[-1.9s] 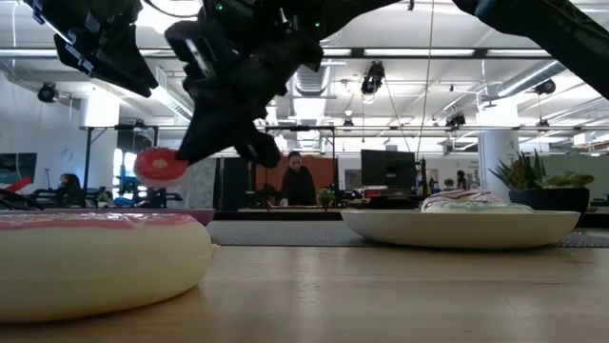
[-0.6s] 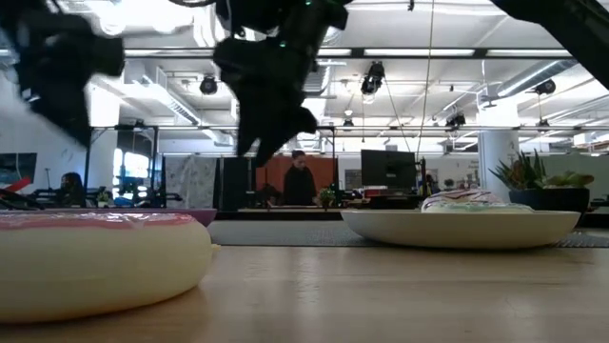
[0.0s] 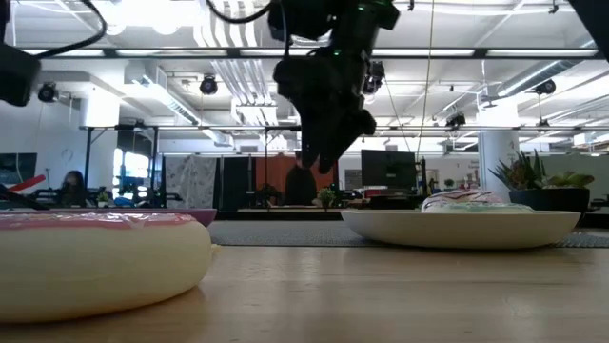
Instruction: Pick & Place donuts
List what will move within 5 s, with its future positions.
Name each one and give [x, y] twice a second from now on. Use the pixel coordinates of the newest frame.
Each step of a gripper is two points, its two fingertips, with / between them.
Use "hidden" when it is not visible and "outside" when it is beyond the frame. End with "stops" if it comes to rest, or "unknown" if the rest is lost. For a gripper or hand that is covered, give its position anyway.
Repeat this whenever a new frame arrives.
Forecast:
small red-iced donut: hidden hidden hidden [33, 184] [96, 204] hidden hidden hidden hidden hidden hidden
robot's left gripper: outside outside outside [50, 177]/[50, 176] [102, 216]/[102, 214] [86, 191]/[88, 181] [40, 186]/[38, 180] [37, 174]/[27, 164] [97, 127]/[89, 107] [124, 153]/[115, 136] [142, 189]/[128, 174]
robot's right gripper: [309, 166]/[322, 172] [315, 163]/[331, 171] [315, 163]/[329, 171] [315, 163]/[329, 171] [315, 164]/[329, 171] [316, 164]/[328, 171] [318, 160]/[328, 170] [318, 150]/[326, 163] [310, 147]/[320, 162] [389, 113]/[389, 130] [471, 94]/[466, 115]

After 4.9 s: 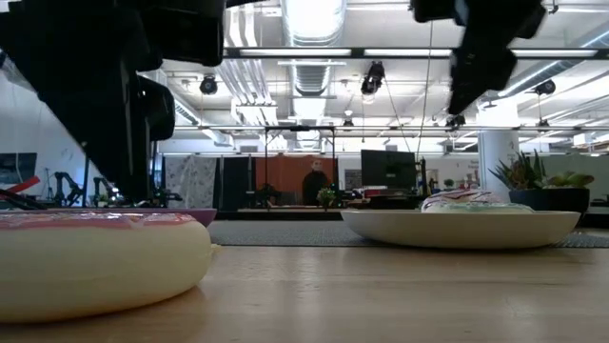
large pink-iced donut: [76, 266] [80, 258] [92, 232] [359, 140] [416, 184] [404, 198] stops
robot's left gripper: [141, 182]/[128, 167] [130, 218]/[115, 204] [147, 244]/[140, 239] [370, 110]/[370, 110] [407, 194]/[410, 192] [375, 138]/[385, 132] [345, 68]/[352, 53] outside outside outside [139, 39]/[124, 16]
robot's right gripper: [452, 91]/[449, 112] [494, 88]/[486, 111] [483, 88]/[476, 110] [478, 38]/[477, 64] [489, 48]/[491, 69] [487, 48]/[490, 69] [522, 38]/[522, 63] outside/[563, 1] outside outside/[470, 18] [505, 62]/[483, 93]

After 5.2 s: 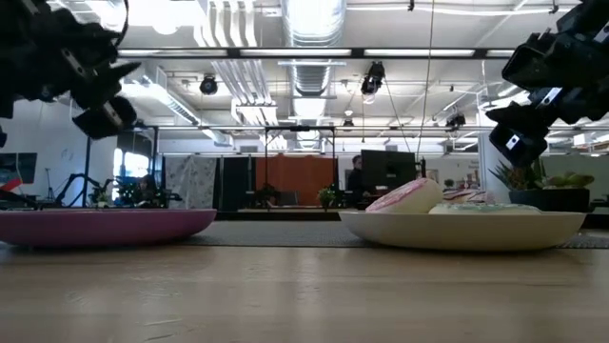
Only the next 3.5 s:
robot's left gripper: [137, 72]/[125, 50] [160, 92]/[160, 81] [159, 104]/[161, 95] stops
robot's right gripper: [509, 81]/[488, 112] [510, 84]/[489, 114] [509, 84]/[489, 114] [509, 84]/[489, 115] [520, 34]/[493, 61] [535, 50]/[503, 64] [533, 58]/[501, 73] [533, 58]/[501, 73]

